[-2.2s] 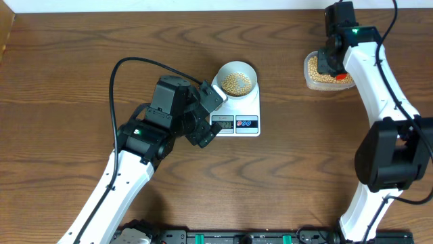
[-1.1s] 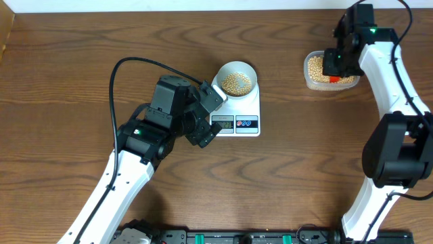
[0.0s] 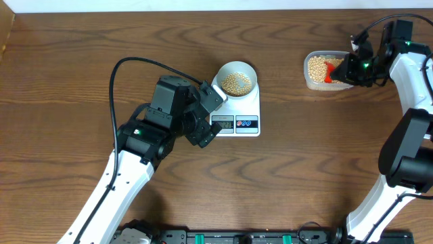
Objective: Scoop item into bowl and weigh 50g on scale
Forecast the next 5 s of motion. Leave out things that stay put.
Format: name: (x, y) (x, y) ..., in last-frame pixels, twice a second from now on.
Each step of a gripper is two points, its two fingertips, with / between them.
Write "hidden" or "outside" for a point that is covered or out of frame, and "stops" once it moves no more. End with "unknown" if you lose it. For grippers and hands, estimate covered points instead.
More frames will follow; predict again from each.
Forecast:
red scoop: (329, 72) (328, 73) (329, 73) (330, 71) (332, 69) (335, 66) (336, 62) (337, 58) (338, 54) (338, 52) (333, 49)
robot's right gripper: (331, 75)/(331, 75) (332, 74)/(332, 74) (337, 77)/(337, 77) (338, 76)/(338, 76) (340, 71)/(340, 71) (347, 69)/(347, 69) (350, 67)/(350, 67) (352, 63)/(352, 63) (352, 61)/(352, 61) (353, 58)/(353, 58) (354, 55)/(354, 55)

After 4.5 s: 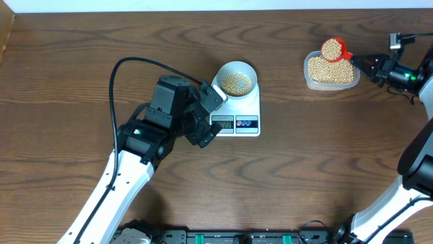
red scoop: (338, 52) (333, 49) (329, 46) (309, 48) (276, 53) (255, 58) (243, 62) stops
robot's right gripper: (353, 58)/(353, 58) (354, 55)/(354, 55) (349, 53)/(349, 53) (326, 53)/(326, 53) (290, 57)/(290, 57) (271, 61)/(271, 61) (258, 65)/(258, 65) stops

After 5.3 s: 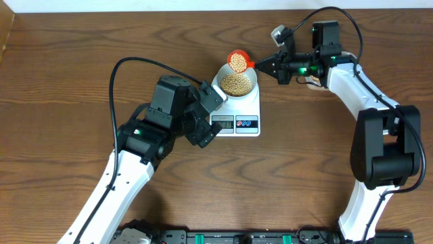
red scoop: (243, 62) (243, 63) (243, 64) (243, 64) (242, 65) (242, 65) (242, 65) (242, 66) (242, 66) (253, 40) (294, 22)
robot's right gripper: (256, 65)/(256, 65) (256, 66)/(256, 66) (257, 68)/(257, 68) (257, 68)/(257, 68) (256, 68)/(256, 68) (256, 68)/(256, 68) (256, 68)/(256, 68) (256, 69)/(256, 69) (256, 68)/(256, 68) (262, 47)/(262, 47) (310, 30)/(310, 30)

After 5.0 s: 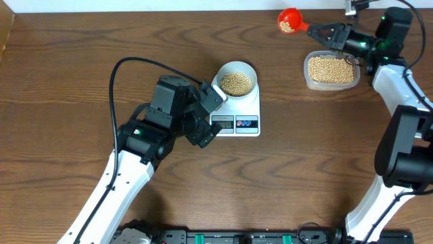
red scoop: (294, 22) (313, 17) (340, 15) (350, 23) (340, 46) (332, 60) hidden hidden hidden (295, 34) (258, 50)
robot's right gripper: (310, 30)/(310, 30) (327, 24)/(327, 24) (350, 22)/(350, 22) (364, 21)/(364, 21) (347, 49)/(347, 49) (341, 65)/(341, 65) (341, 68)/(341, 68) (342, 62)/(342, 62) (333, 60)/(333, 60) (299, 38)/(299, 38) (262, 60)/(262, 60)

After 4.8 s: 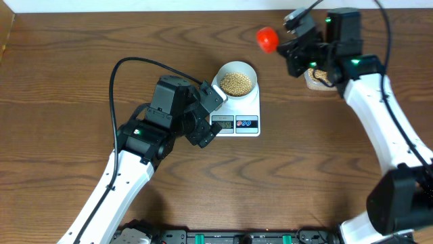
red scoop: (271, 42) (239, 63) (239, 71) (239, 76) (237, 81) (238, 80) (244, 71) (239, 72) (240, 71) (241, 73) (241, 77)
robot's right gripper: (275, 51)/(275, 51) (246, 69)/(246, 69) (246, 75)/(246, 75) (245, 83)/(245, 83) (243, 90)/(243, 90) (245, 88)/(245, 88) (253, 75)/(253, 75) (251, 75)/(251, 75) (251, 75)/(251, 75) (254, 76)/(254, 76) (250, 81)/(250, 81)

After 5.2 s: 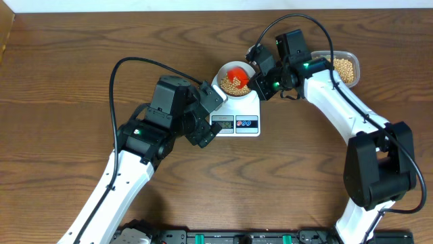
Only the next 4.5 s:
red scoop: (240, 79) (240, 79) (237, 85) (235, 89) (234, 85) (238, 74) (241, 65) (237, 52) (275, 36) (323, 20)
robot's right gripper: (249, 85)/(249, 85) (248, 88)/(248, 88) (247, 93)/(247, 93) (244, 96)/(244, 96) (244, 89)/(244, 89) (249, 79)/(249, 79) (253, 74)/(253, 74) (250, 63)/(250, 63) (275, 35)/(275, 35) (334, 27)/(334, 27)

